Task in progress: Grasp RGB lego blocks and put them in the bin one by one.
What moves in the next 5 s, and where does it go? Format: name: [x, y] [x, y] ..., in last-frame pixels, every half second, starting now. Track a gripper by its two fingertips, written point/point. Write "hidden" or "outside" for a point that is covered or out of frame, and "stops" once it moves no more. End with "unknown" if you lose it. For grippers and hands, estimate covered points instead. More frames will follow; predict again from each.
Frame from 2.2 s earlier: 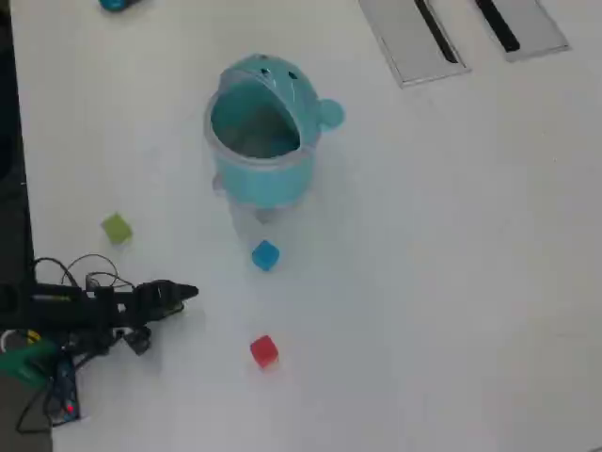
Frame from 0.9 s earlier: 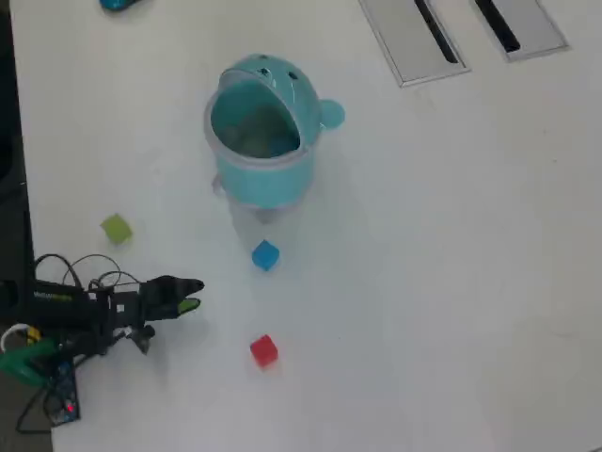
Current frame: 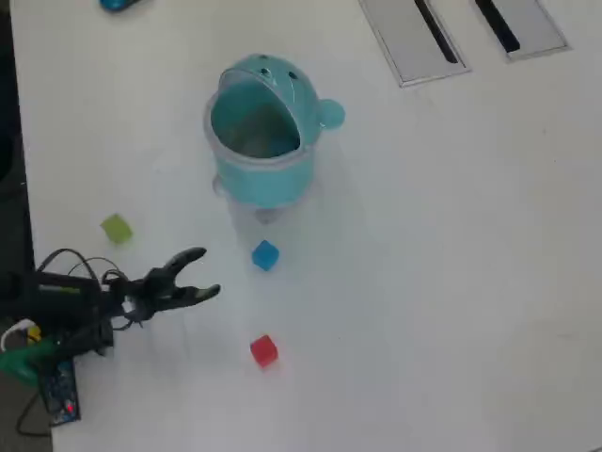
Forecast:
gripper: [210, 251]/[217, 276] [271, 284]/[273, 312] [281, 274]/[286, 303] [322, 301]/[322, 332] [311, 315]/[305, 345] [288, 329]/[287, 350] [278, 334]/[283, 343] [259, 333]/[269, 342] [255, 326]/[267, 338] [252, 332]/[266, 346] [258, 341]/[272, 356]

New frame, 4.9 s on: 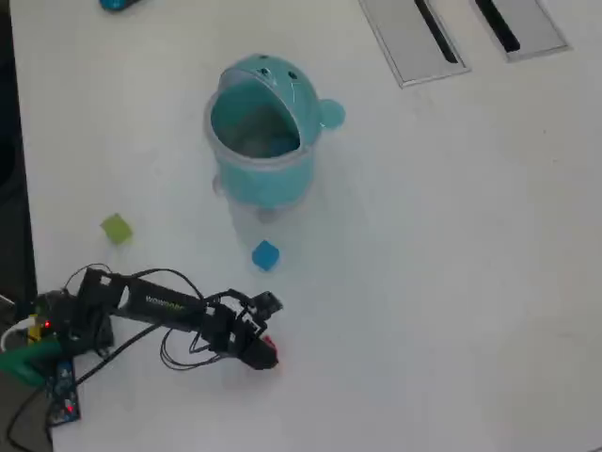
red block: [264, 351] [264, 351] [282, 340] [295, 312] [305, 273] [274, 232] [215, 190] [189, 146] [205, 119] [238, 122] [251, 137]
gripper: [259, 340]/[273, 356] [255, 347]/[271, 358] [270, 348]/[280, 358] [303, 310]/[308, 324] [330, 265]/[331, 283] [279, 217]/[283, 235] [215, 174]/[224, 189] [183, 137]/[197, 148] [204, 106]/[218, 115] [231, 110]/[245, 120] [212, 122]/[228, 132]

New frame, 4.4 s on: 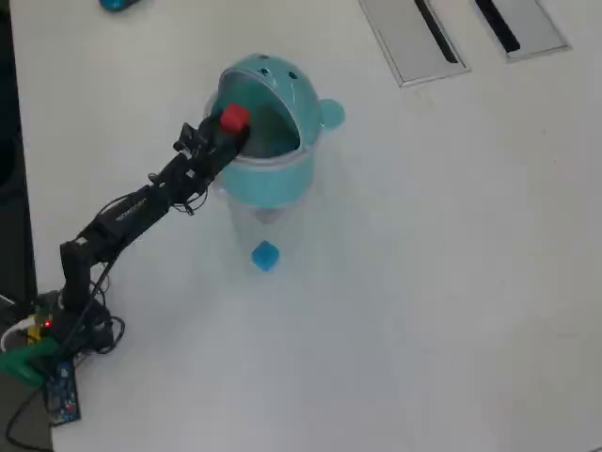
red block: [235, 119] [248, 134] [261, 149] stops
green block: [117, 229] [117, 229] [117, 229] [117, 229] [117, 229] [117, 229] [117, 229] [117, 229] [118, 229] [118, 229] [112, 207]
gripper: [230, 109]/[243, 119] [221, 122]/[237, 132] [177, 119]/[196, 129] [113, 112]/[139, 119] [100, 167]/[124, 172] [73, 191]/[98, 189] [82, 205]/[103, 194] [88, 222]/[105, 207] [101, 229]/[117, 214] [107, 234]/[123, 220] [115, 230]/[126, 220]

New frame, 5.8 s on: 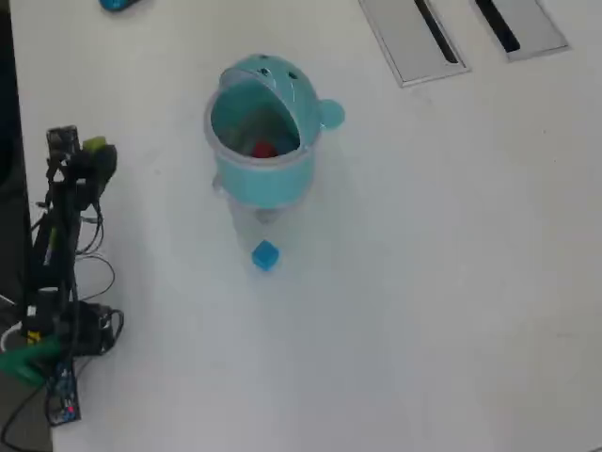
green block: [96, 150] [151, 130] [206, 110] [244, 115] [269, 135] [279, 143] stops
gripper: [89, 148]/[105, 146] [136, 81]/[153, 88] [216, 89]/[230, 99] [222, 94]/[240, 106] [214, 117]/[233, 130] [217, 139]/[234, 154] [226, 180]/[240, 197] [217, 221]/[231, 236] [241, 242]/[252, 258] [246, 244]/[258, 260] [254, 249]/[265, 264]

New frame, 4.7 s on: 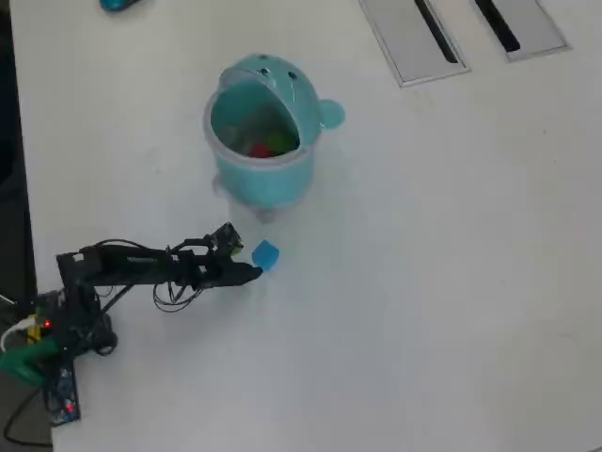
blue block: [265, 255] [265, 255] [265, 251] [257, 226] [240, 180] [207, 139] [195, 96] [208, 85] hidden hidden hidden
gripper: [248, 247]/[259, 263] [258, 247]/[269, 262] [266, 248]/[274, 260] [263, 221]/[270, 233] [237, 167]/[247, 179] [202, 128]/[215, 138] [188, 87]/[202, 94] [215, 81]/[228, 88] [223, 88]/[240, 97] [216, 102]/[233, 112] [200, 137]/[219, 153]

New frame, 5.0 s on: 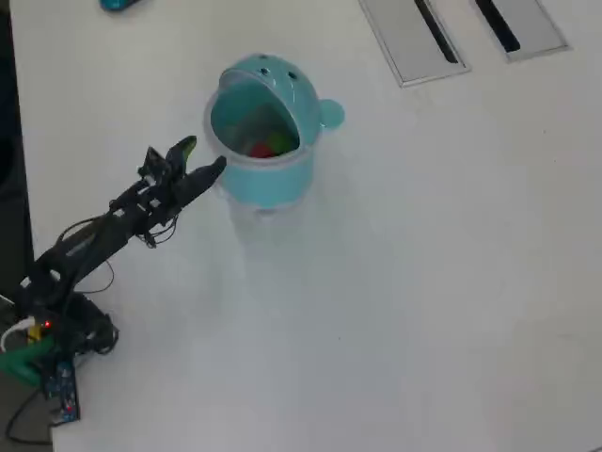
gripper: [200, 137]/[219, 153] [179, 162]/[198, 182] [166, 163]/[186, 184] [175, 193]/[193, 213] [176, 223]/[190, 242] [177, 237]/[190, 253] [194, 258]/[199, 272] [202, 275]/[199, 288] [201, 291]/[191, 304] [197, 296]/[185, 309] [197, 296]/[185, 309]

